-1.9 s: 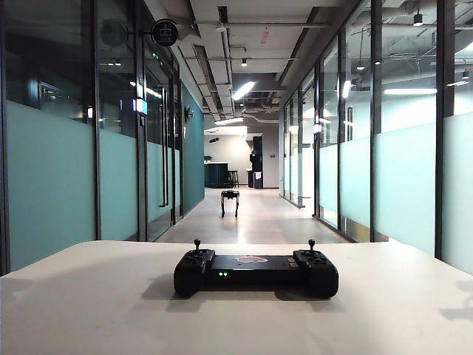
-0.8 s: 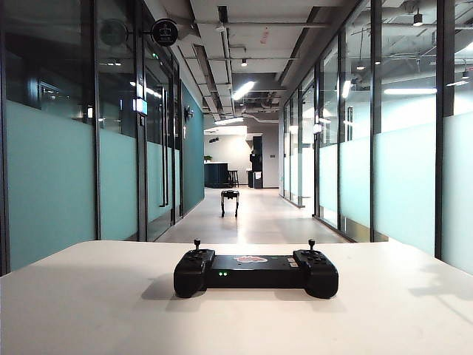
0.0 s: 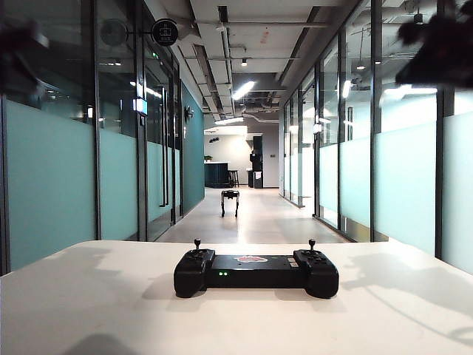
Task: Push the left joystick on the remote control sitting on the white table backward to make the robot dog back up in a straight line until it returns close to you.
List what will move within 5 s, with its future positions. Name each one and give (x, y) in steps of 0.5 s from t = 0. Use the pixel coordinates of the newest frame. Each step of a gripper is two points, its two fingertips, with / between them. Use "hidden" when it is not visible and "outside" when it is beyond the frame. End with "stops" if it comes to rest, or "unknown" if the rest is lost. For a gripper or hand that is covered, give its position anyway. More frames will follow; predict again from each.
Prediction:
black remote control: (256, 272) (256, 272) (256, 272) (256, 272) (256, 272) (252, 271) (248, 272) (248, 275) (250, 275) (261, 272) (273, 268)
robot's left gripper: (41, 90)/(41, 90) (83, 125)/(83, 125) (114, 147)/(114, 147) (127, 162)/(127, 162) (130, 161)/(130, 161) (131, 161)/(131, 161) (132, 161)/(132, 161) (132, 162)/(132, 162) (135, 163)/(135, 163) (139, 165)/(139, 165) (165, 185)/(165, 185)
robot's right gripper: (398, 79)/(399, 79) (380, 135)/(381, 135) (357, 193)/(394, 195) (309, 234)/(349, 236) (295, 265)/(334, 266) (290, 270)/(329, 270) (293, 269)/(324, 269) (296, 269)/(321, 269) (301, 267)/(327, 266) (311, 261)/(337, 261) (321, 260)/(347, 259)

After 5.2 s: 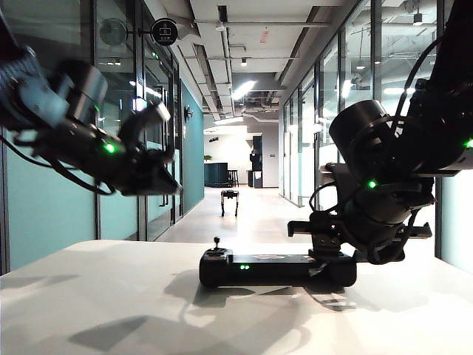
black robot dog: (230, 200) (230, 200) (230, 200) (230, 200) (230, 200) (230, 200) (231, 201) (234, 202) (238, 205) (244, 208) (250, 210)
robot's left gripper: (181, 192)/(181, 192) (208, 211)/(208, 211) (225, 221)/(225, 221) (240, 235)/(240, 235) (237, 244)/(237, 244) stops

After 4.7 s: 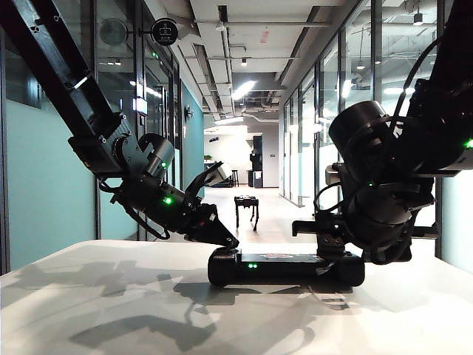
black robot dog: (246, 209) (252, 211) (258, 215) (263, 219) (269, 222) (277, 227) (287, 233) (297, 239) (301, 241) stops
robot's left gripper: (239, 246)/(239, 246) (239, 246)/(239, 246) (240, 246)/(240, 246) (240, 246)/(240, 246) (240, 246)/(240, 246) (241, 246)/(241, 246) (240, 246)/(240, 246) (237, 247)/(237, 247) (202, 220)/(202, 220) (191, 151)/(191, 151) (159, 117)/(159, 117)
robot's right gripper: (333, 258)/(361, 259) (333, 258)/(361, 259) (337, 257)/(364, 258) (337, 257)/(365, 258) (338, 257)/(365, 258) (338, 257)/(365, 258) (338, 257)/(365, 258) (338, 257)/(365, 258) (336, 257)/(364, 258) (329, 228)/(375, 227) (373, 123)/(374, 123)

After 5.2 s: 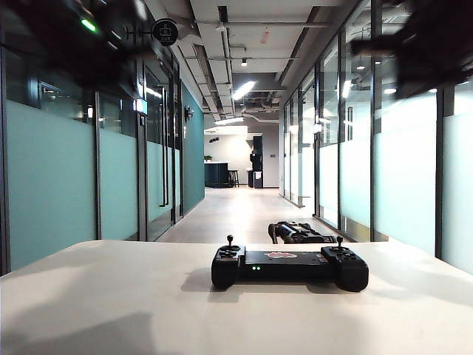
robot's left gripper: (138, 98)/(138, 98) (77, 57)/(77, 57) (16, 63)/(16, 63) outside outside outside outside outside outside outside outside
robot's right gripper: (393, 97)/(394, 97) (440, 67)/(441, 67) (468, 59)/(470, 59) outside outside outside outside outside outside stops

